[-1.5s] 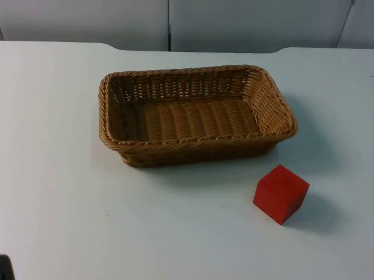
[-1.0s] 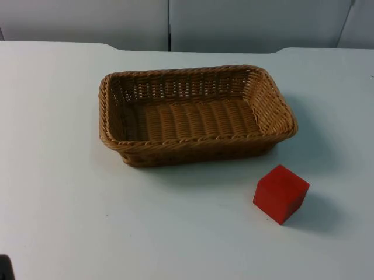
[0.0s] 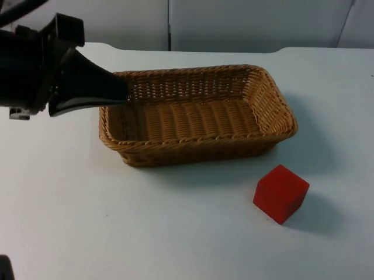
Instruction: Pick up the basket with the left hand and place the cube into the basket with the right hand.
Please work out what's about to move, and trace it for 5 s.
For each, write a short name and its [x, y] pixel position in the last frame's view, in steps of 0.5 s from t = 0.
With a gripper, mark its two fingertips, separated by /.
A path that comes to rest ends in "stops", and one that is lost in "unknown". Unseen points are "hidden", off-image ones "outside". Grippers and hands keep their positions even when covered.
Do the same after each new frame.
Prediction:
brown wicker basket: [196, 115] [196, 115] [196, 115] [196, 115] [196, 115] [200, 119] [205, 98] [211, 76] [206, 75] [200, 73] [200, 75]
robot's left gripper: [126, 96]/[126, 96] [80, 83]/[80, 83] [68, 117]/[94, 110] [71, 131]/[106, 119] [97, 130]/[128, 113] [112, 134]/[117, 132] [117, 103]/[122, 99] [122, 98]/[127, 94] [120, 103]/[125, 99] [109, 90]/[115, 86] [108, 89]/[114, 86]

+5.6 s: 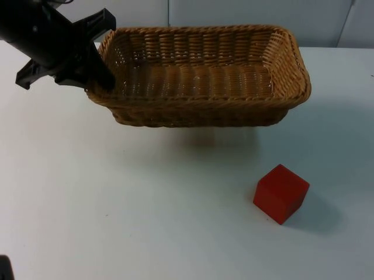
brown wicker basket: [199, 76] [199, 76] [199, 76] [199, 76] [199, 76] [198, 75] [198, 75] [196, 75] [191, 71] [188, 68] [185, 66]
red cube: [281, 194] [281, 194] [281, 194] [281, 194] [281, 194] [281, 194] [281, 194] [281, 194] [281, 194] [281, 194] [281, 181]
robot's left gripper: [108, 89]/[114, 86] [108, 89]/[114, 86] [108, 89]/[114, 86] [108, 89]/[114, 86] [108, 89]/[114, 86] [108, 89]/[114, 86] [108, 89]/[113, 85] [108, 89]/[113, 85] [104, 85]/[110, 81] [100, 79]/[106, 76] [100, 79]/[106, 76]
robot's right gripper: outside outside outside outside outside outside [299, 230]/[327, 210] [283, 214]/[329, 176] [260, 190]/[302, 151] [258, 207]/[301, 175] [269, 200]/[300, 179]

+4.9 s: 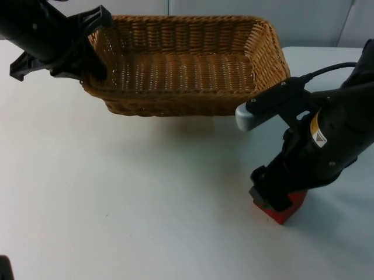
red cube: [281, 194] [283, 126] [285, 58] [275, 25] [249, 45] [223, 65] [223, 68] [224, 71] stops
robot's right gripper: [266, 203]/[303, 177] [271, 196]/[297, 182] [274, 103]/[305, 93] outside [212, 13]/[241, 5] [208, 57]/[234, 45] [202, 60]/[244, 40] [212, 18]/outside outside outside outside

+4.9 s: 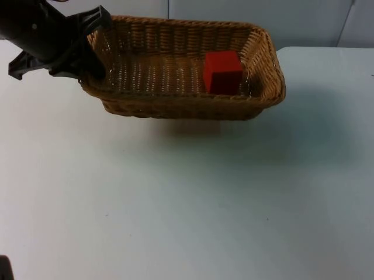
brown wicker basket: [182, 68] [176, 62] [201, 82] [220, 126] [221, 123] [224, 116] stops
red cube: [223, 73] [216, 67] [240, 81] [259, 133] [260, 130] [264, 124] stops
robot's left gripper: [98, 77]/[104, 74] [95, 73]/[101, 70] [116, 100]/[122, 96] [134, 129]/[140, 126] [133, 112]/[163, 94] outside outside outside stops

